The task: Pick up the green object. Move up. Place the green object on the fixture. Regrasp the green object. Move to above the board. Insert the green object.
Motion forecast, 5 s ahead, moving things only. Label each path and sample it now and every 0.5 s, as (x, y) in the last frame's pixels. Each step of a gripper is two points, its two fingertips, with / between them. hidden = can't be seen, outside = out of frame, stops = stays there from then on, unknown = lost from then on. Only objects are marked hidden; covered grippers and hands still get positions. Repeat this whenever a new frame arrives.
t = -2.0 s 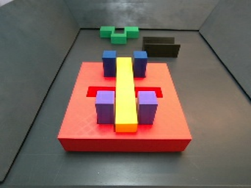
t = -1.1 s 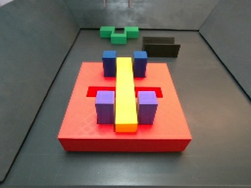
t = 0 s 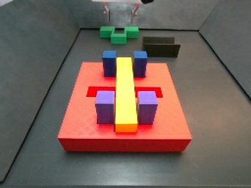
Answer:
green arch-shaped block: (119, 35) (119, 35) (119, 35) (119, 35) (119, 35) (119, 34) (118, 34) (116, 34) (116, 32) (116, 20) (119, 9)
gripper: (131, 21)/(109, 21) (130, 28)/(109, 28) (129, 33)/(108, 33) (128, 35)/(107, 34) (128, 38)/(108, 37) (122, 38)/(113, 38) (121, 38)/(112, 38) (121, 39)/(111, 38) (121, 34)/(111, 34) (121, 26)/(111, 26) (123, 13)/(112, 12)

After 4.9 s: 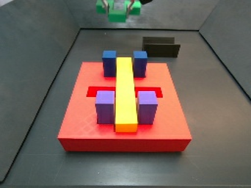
green arch-shaped block: (118, 10) (124, 2) hidden hidden hidden (159, 0) (168, 0) (170, 0) (171, 1) (173, 4) (174, 7)
gripper: (122, 17)/(112, 16) (129, 2)/(118, 1) outside outside outside outside outside outside outside outside outside

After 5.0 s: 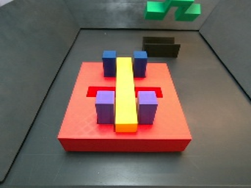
green arch-shaped block: (174, 7) (173, 21) (174, 26) (172, 32) (170, 34) (165, 38) (164, 40) stops
gripper: outside (185, 16)/(173, 15) (186, 21)/(174, 20) (183, 24)/(171, 25) (180, 30)/(168, 30) (172, 35)/(161, 35) (178, 36)/(153, 35) (178, 36)/(153, 35) (178, 36)/(153, 35) (183, 18)/(156, 17) (191, 1)/(161, 0)

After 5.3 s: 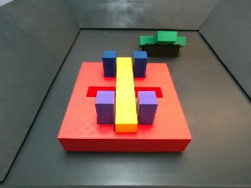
gripper: outside outside outside outside outside outside outside outside (193, 5)/(164, 10) (191, 17)/(162, 18) (189, 25)/(161, 23)

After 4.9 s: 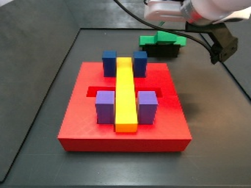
gripper: (188, 24)/(161, 22) (190, 28)/(163, 26) (186, 29)/(160, 28) (185, 34)/(160, 31) (183, 37)/(157, 33) (182, 40)/(158, 35) (182, 41)/(157, 37) (181, 41)/(157, 37) (174, 40)/(164, 38) stops

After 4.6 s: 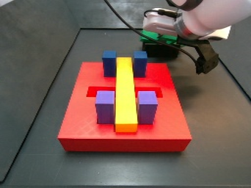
green arch-shaped block: (166, 36) (166, 37) (173, 18) (179, 0) hidden hidden hidden (133, 0) (137, 16) (132, 42) (129, 55)
gripper: (173, 38)/(163, 36) (173, 39)/(163, 37) (178, 28)/(167, 26) outside outside outside outside outside outside (146, 26)/(123, 27) (134, 42)/(112, 44)

